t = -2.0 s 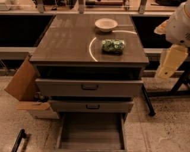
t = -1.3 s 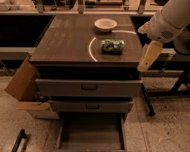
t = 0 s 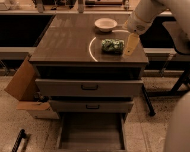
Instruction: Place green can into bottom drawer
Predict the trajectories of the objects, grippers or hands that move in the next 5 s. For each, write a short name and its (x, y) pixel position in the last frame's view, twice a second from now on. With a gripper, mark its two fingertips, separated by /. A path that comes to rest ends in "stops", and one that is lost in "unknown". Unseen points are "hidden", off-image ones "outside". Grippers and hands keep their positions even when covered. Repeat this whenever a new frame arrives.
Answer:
green can: (113, 46) (113, 46) (113, 46) (113, 48) (114, 50) (114, 55) (113, 61) (113, 65) (113, 72) (111, 87) (109, 96)
robot gripper: (126, 57)/(125, 51) (120, 57)/(119, 50) (114, 57)/(114, 48) (114, 57)/(114, 49) (113, 58)/(113, 49) (112, 62)/(112, 53) (111, 69)/(111, 60) (111, 72)/(111, 63) (110, 80)/(110, 71) (108, 95)/(108, 86) (106, 104)/(107, 96)

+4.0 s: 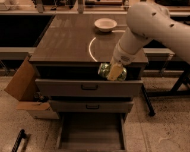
green can: (113, 72) (111, 87) (109, 96) (108, 103) (107, 106) (105, 114) (103, 120) (102, 123) (101, 124) (98, 126) (95, 128)
robot gripper: (110, 80)/(110, 71) (108, 95)/(108, 86) (106, 104)/(107, 96) (105, 110)/(106, 102) (104, 113)/(105, 105) (102, 121)/(102, 113) (100, 126)/(100, 119) (98, 129)/(99, 123) (97, 129)/(98, 123) (95, 131)/(95, 125) (92, 133)/(92, 127)

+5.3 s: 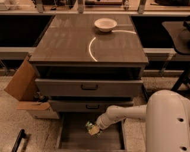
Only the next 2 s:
robot gripper: (90, 134)/(91, 128) (89, 135)/(89, 130) (88, 135)/(88, 130) stops

